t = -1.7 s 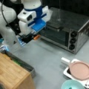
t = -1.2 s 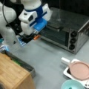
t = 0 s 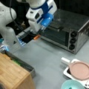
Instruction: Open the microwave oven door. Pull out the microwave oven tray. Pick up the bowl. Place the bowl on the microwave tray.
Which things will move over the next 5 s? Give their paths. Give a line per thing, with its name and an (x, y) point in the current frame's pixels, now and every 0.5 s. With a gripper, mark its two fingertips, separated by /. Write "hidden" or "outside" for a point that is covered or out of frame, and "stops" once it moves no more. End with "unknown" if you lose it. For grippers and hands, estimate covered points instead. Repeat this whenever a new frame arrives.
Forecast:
glass oven door: (54, 35) (54, 35) (54, 35) (54, 35) (53, 35) (53, 35) (53, 36) (52, 36) (50, 38) (50, 38) (49, 40)
gripper: (44, 30)/(52, 21) (49, 25)/(55, 16) (53, 23)/(59, 14) (56, 23)/(62, 14) (56, 23)/(62, 13) (55, 26)/(61, 16) (55, 28)/(60, 18) (53, 30)/(58, 20) (49, 34)/(54, 23) (48, 36)/(52, 25) (47, 39)/(51, 29)

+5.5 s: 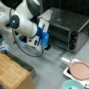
glass oven door: (48, 42) (47, 44) (46, 46) (46, 49) stops
gripper: (45, 44)/(48, 33) (44, 47)/(47, 36) (41, 52)/(47, 42) (40, 51)/(47, 43) (41, 50)/(48, 42) (43, 47)/(49, 38) (45, 45)/(50, 35) (46, 45)/(49, 35) (46, 47)/(48, 37) (46, 47)/(48, 37) (47, 46)/(48, 36)

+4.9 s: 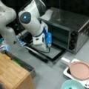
gripper: (47, 46)/(48, 37) (48, 45)/(48, 35) (48, 44)/(48, 35) (51, 43)/(49, 34) (49, 43)/(47, 34) (50, 43)/(48, 33) (51, 42)/(49, 32) (51, 41)/(49, 32) (52, 41)/(50, 31) (53, 41)/(52, 31) (54, 41)/(52, 32)

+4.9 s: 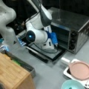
metal oven tray: (58, 35) (58, 35) (58, 35) (58, 35) (58, 35) (58, 36) (58, 36) (58, 36) (57, 37) (57, 37) (56, 38)
gripper: (54, 41)/(52, 32) (54, 42)/(53, 32) (55, 42)/(53, 32) (55, 42)/(53, 32) (55, 39)/(54, 35) (55, 38)/(54, 37) (55, 38)/(54, 37) (54, 38)/(54, 37) (54, 40)/(54, 38) (54, 41)/(54, 40) (54, 41)/(54, 40)

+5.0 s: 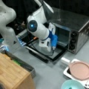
metal oven tray: (56, 38) (56, 38) (54, 39) (54, 40) (54, 40) (53, 40) (52, 42) stops
gripper: (54, 41)/(54, 40) (53, 42)/(53, 41) (50, 45)/(50, 44) (50, 46)/(50, 45) (49, 46)/(49, 45) (49, 49)/(50, 44) (48, 52)/(50, 43) (47, 51)/(50, 42) (48, 48)/(52, 39) (47, 47)/(52, 38) (46, 45)/(52, 37)

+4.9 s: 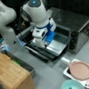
gripper: (46, 45)/(52, 37) (46, 45)/(52, 37) (48, 47)/(54, 39) (50, 50)/(57, 42) (50, 52)/(57, 43) (53, 56)/(60, 47) (56, 62)/(64, 53) (62, 71)/(71, 60) (66, 75)/(75, 64) (69, 81)/(78, 69) outside/(76, 78)

